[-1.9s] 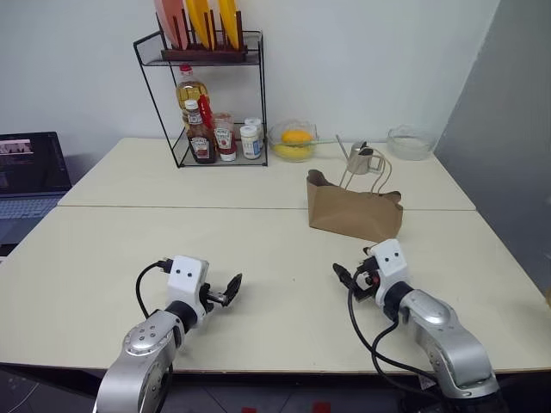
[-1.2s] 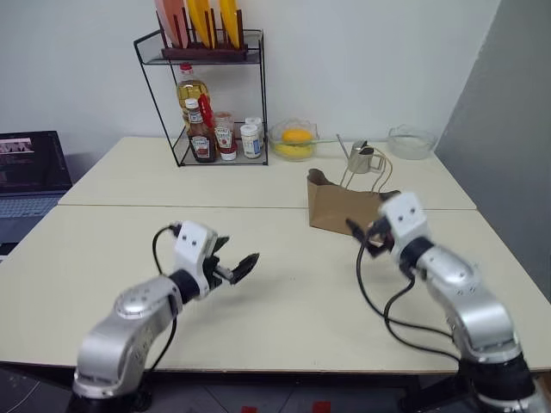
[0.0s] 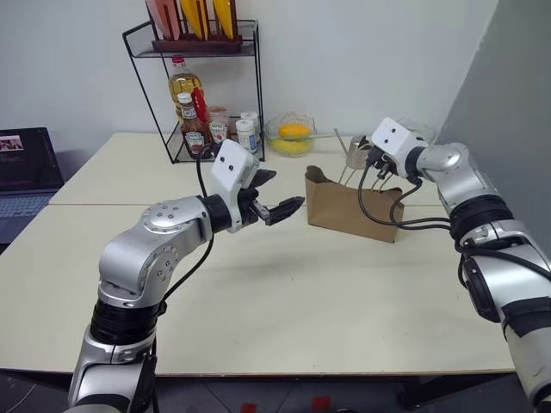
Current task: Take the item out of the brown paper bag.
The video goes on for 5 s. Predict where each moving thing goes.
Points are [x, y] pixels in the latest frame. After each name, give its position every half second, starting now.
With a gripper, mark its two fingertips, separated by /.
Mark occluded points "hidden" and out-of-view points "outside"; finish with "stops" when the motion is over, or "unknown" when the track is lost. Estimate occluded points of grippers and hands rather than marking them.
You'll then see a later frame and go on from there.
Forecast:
brown paper bag: [353, 203] [351, 194] [351, 196] [353, 206] [352, 206] [352, 206] [352, 206] [352, 206] [352, 206] [352, 206] [300, 201]
left gripper: [276, 173]/[305, 199] [256, 192]/[284, 218] [251, 186]/[281, 211] [251, 185]/[281, 210] [256, 184]/[285, 208] [256, 183]/[286, 207] [257, 184]/[286, 208] [256, 182]/[286, 206] [256, 180]/[286, 204] [255, 180]/[285, 204] [211, 204]/[243, 225]
right gripper: [363, 157]/[365, 140] [351, 140]/[355, 135] [350, 139]/[354, 135] [354, 159]/[358, 153] [351, 159]/[357, 143] [355, 161]/[359, 143] [362, 163]/[367, 151] [361, 164]/[373, 147] [366, 161]/[371, 150] [355, 145]/[358, 140] [293, 133]/[296, 128]

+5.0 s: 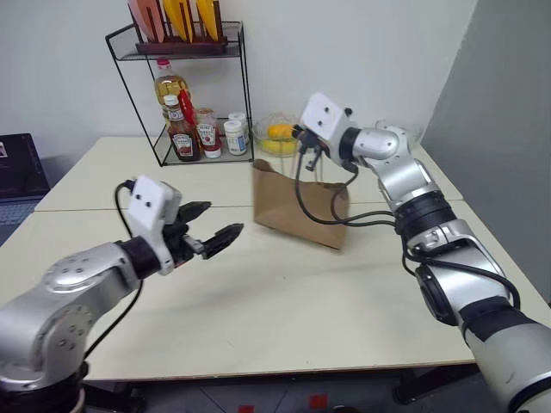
brown paper bag: [300, 201] [288, 206] [278, 213] [273, 217] [281, 215] [276, 216] [281, 223] [283, 245] [283, 257] stops
left gripper: [211, 204]/[243, 225] [200, 213]/[234, 233] [200, 213]/[233, 235] [206, 210]/[237, 232] [180, 168]/[212, 186] [234, 176]/[235, 198] [258, 209]/[256, 221] [263, 254]/[263, 259] [266, 266]/[268, 279] [277, 242]/[282, 276] [288, 271]/[280, 312]
right gripper: [293, 133]/[296, 128] [274, 139]/[278, 134] [268, 156]/[273, 149] [273, 186]/[286, 158] [304, 198]/[321, 166] [323, 239]/[329, 227] [330, 254]/[332, 248] [334, 259]/[336, 254] [336, 262]/[338, 257] [340, 266]/[343, 261] [330, 293]/[332, 287]

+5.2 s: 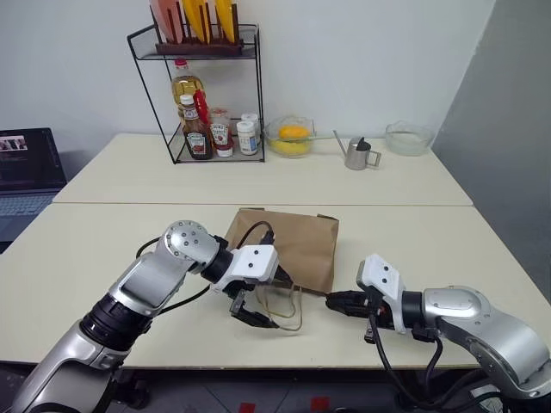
brown paper bag: [281, 255] [281, 255] [281, 255] [281, 255] [281, 253] [280, 250] [279, 242] [282, 239] [284, 238] stops
left gripper: [293, 283]/[279, 327] [290, 294]/[283, 314] [287, 287]/[286, 292] [290, 286]/[289, 290] [291, 263]/[290, 267] [292, 238]/[291, 242] [293, 208]/[292, 212] [293, 191]/[292, 195] [290, 186]/[289, 190] [287, 181]/[286, 185] [284, 175]/[284, 179]
right gripper: [325, 304]/[327, 298] [320, 308]/[321, 301] [304, 328]/[306, 314] [285, 347]/[289, 312] [284, 338]/[287, 319] [282, 330]/[284, 324] [279, 322]/[281, 317] [279, 321]/[281, 316] stops

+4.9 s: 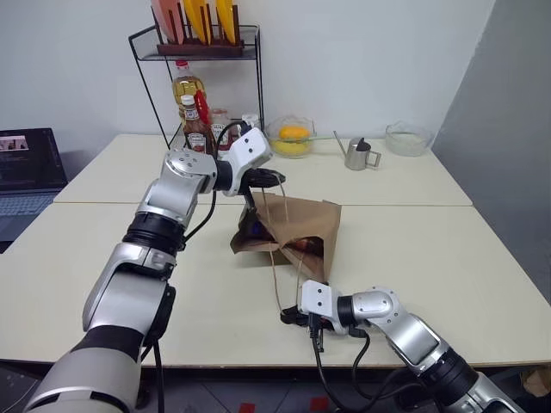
left gripper: [285, 176]/[284, 181] [282, 171]/[282, 175] [283, 168]/[282, 172] [284, 164]/[283, 169] [285, 154]/[284, 158] [286, 141]/[284, 145] [290, 149]/[288, 153] [294, 148]/[293, 152] stops
right gripper: [281, 318]/[282, 313] [282, 317]/[284, 311] [282, 317]/[284, 311] [282, 317]/[284, 311] [287, 319]/[288, 308] [292, 323]/[294, 304] [315, 311]/[322, 268] [262, 249]/[287, 226] [282, 247]/[298, 225] [284, 258]/[297, 231] [286, 258]/[297, 232]

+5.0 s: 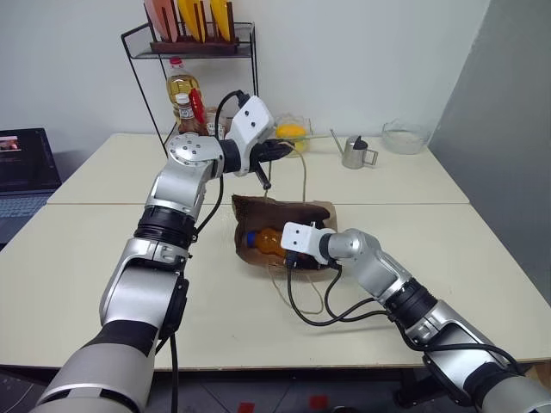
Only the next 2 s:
brown paper bag: [284, 233] [284, 227] [291, 217] [288, 217] [286, 217]
orange soda bottle with blue cap: [283, 243] [279, 228] [393, 159] [409, 203] [394, 253]
left gripper: [294, 145]/[293, 149] [288, 144]/[287, 148] [281, 144]/[279, 148] [283, 143]/[281, 148] [285, 143]/[283, 147]
right gripper: [286, 258]/[297, 232] [293, 244]/[298, 213] [382, 181]/[413, 143] [400, 218]/[427, 184] [388, 260]/[408, 227]

